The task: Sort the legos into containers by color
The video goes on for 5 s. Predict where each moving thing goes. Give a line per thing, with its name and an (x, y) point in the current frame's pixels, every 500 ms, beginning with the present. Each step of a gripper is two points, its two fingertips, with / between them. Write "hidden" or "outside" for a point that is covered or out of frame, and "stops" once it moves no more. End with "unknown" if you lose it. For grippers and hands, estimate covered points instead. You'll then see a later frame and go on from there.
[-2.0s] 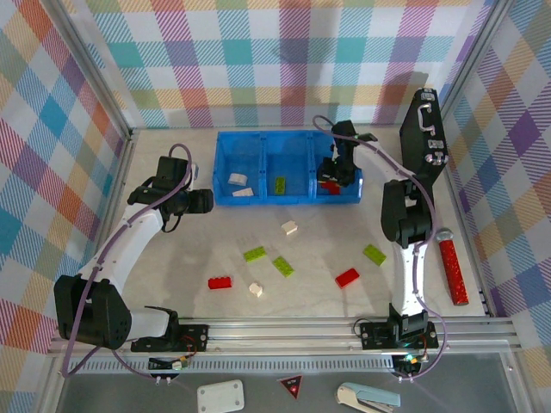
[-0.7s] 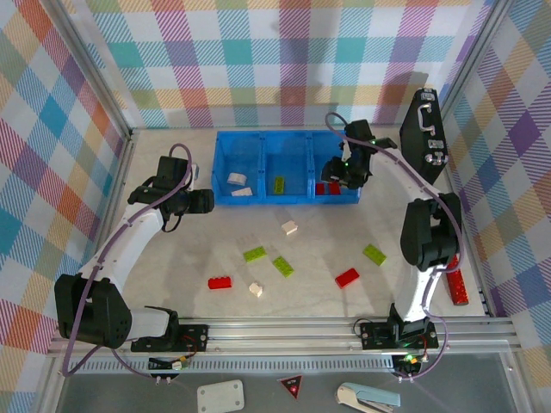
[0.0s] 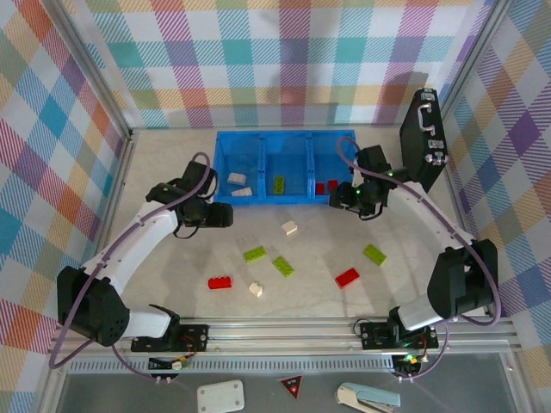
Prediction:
lime green lego brick: (255, 254) (255, 254) (255, 255) (256, 256) (255, 256) (256, 256) hidden hidden hidden hidden (294, 191)
robot's left gripper: (204, 219)/(227, 219) (228, 235)/(250, 232) (240, 250)/(263, 244) (243, 256)/(265, 251) (243, 256)/(263, 251) (248, 252)/(268, 248) (269, 220)/(289, 220) (281, 195)/(300, 197) (280, 186)/(298, 187) (283, 188)/(302, 188) (283, 188)/(303, 187)
robot's right gripper: (333, 204)/(348, 208) (344, 219)/(359, 223) (349, 225)/(365, 228) (350, 226)/(365, 229) (350, 226)/(365, 229) (352, 227)/(368, 230) (357, 230)/(373, 233) (361, 234)/(377, 238) stops

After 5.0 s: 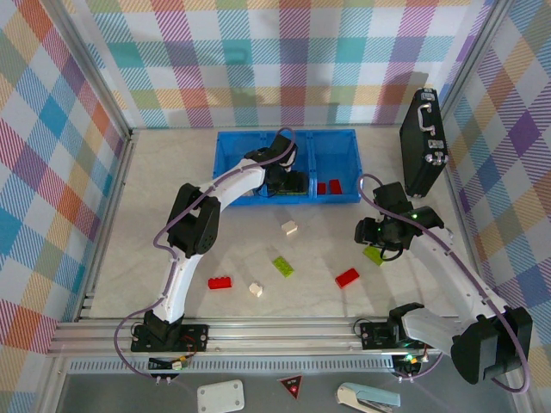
red lego brick: (347, 278) (347, 278) (347, 278) (347, 278) (347, 278) (344, 281) (342, 282) (342, 282) (342, 274) (341, 243) (336, 202)
robot's left gripper: (283, 188)/(303, 187) (278, 181)/(298, 180) (255, 188)/(277, 190) (209, 196)/(233, 197) (204, 212)/(227, 214) stops
robot's right gripper: (361, 236)/(378, 240) (360, 238)/(380, 244) (354, 248)/(372, 253) (341, 259)/(362, 264) (334, 267)/(358, 272) (330, 280)/(355, 282) (331, 283)/(354, 283) (332, 282)/(353, 282) (332, 278)/(353, 277) (332, 243)/(353, 243) (329, 204)/(349, 204)

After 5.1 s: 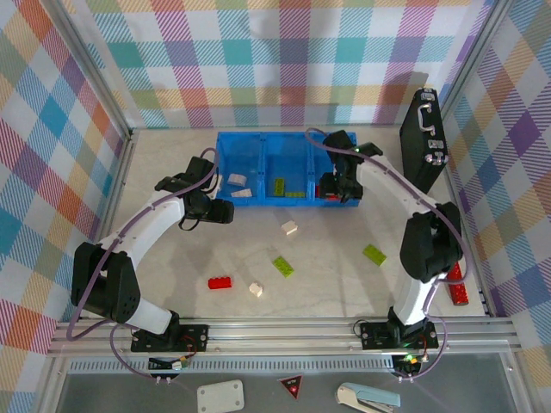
red lego brick: (335, 194) (333, 176) (330, 174) (328, 176) stops
robot's right gripper: (328, 195)/(348, 195) (323, 175)/(342, 175) (320, 176)/(337, 177) (319, 177)/(338, 178) (322, 166)/(342, 167) (337, 187)/(359, 189) (350, 220)/(374, 228) (363, 242)/(388, 258) (363, 250)/(386, 267) stops

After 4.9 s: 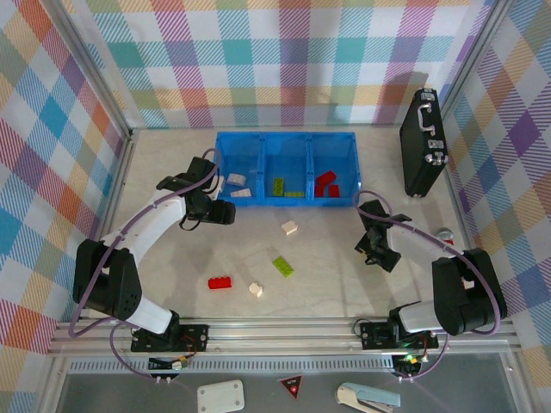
lime green lego brick: (372, 255) hidden hidden hidden hidden hidden hidden hidden hidden hidden (292, 177)
robot's right gripper: (367, 251)/(385, 263) (366, 248)/(385, 257) (342, 230)/(362, 233) (298, 209)/(317, 209) (286, 185)/(305, 184) (282, 172)/(300, 170) (282, 174)/(299, 172) (279, 172)/(298, 170) (277, 174)/(298, 173) (281, 170)/(302, 169) (297, 190)/(318, 188)

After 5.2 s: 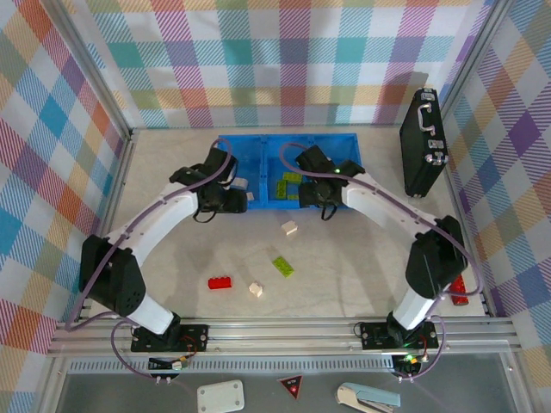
white lego brick: (289, 227) (289, 227) (289, 227) (289, 227) (289, 227) (289, 227) (286, 227) (281, 226) (255, 215) (238, 200) (240, 188)
robot's left gripper: (218, 206)/(240, 206) (248, 215)/(268, 213) (272, 220)/(292, 217) (278, 224)/(298, 221) (279, 227)/(296, 224) (280, 227)/(294, 225) (280, 227)/(293, 225) (273, 225)/(287, 224) (248, 214)/(262, 212) (229, 199)/(243, 196) (232, 186)/(245, 183)
robot's right gripper: (309, 198)/(331, 197) (346, 212)/(369, 214) (361, 218)/(384, 222) (363, 219)/(387, 223) (363, 219)/(387, 223) (364, 219)/(387, 223) (365, 219)/(388, 223) (367, 221)/(390, 225) (368, 222)/(391, 226) (371, 225)/(394, 230) (374, 228)/(398, 232)

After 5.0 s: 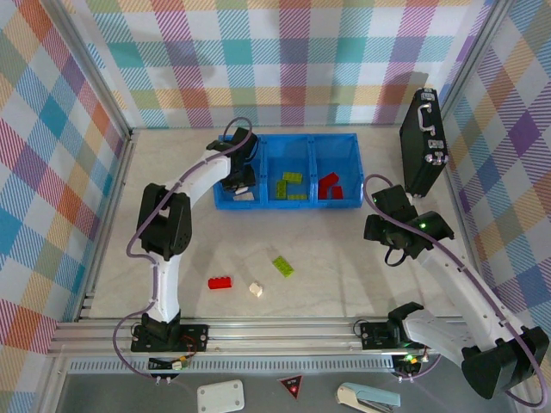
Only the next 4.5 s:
red lego brick: (220, 282) (220, 282) (220, 282) (220, 282) (220, 282) (220, 282) (220, 282) (220, 282) (220, 282) (231, 265)
robot's left gripper: (232, 185)/(245, 183) (228, 189)/(244, 186) (227, 188)/(243, 185) (224, 204)/(241, 202) (219, 230)/(237, 228) (209, 262)/(231, 260) (203, 282)/(230, 278) (208, 283)/(232, 280) (210, 284)/(230, 282) (220, 268)/(240, 266)

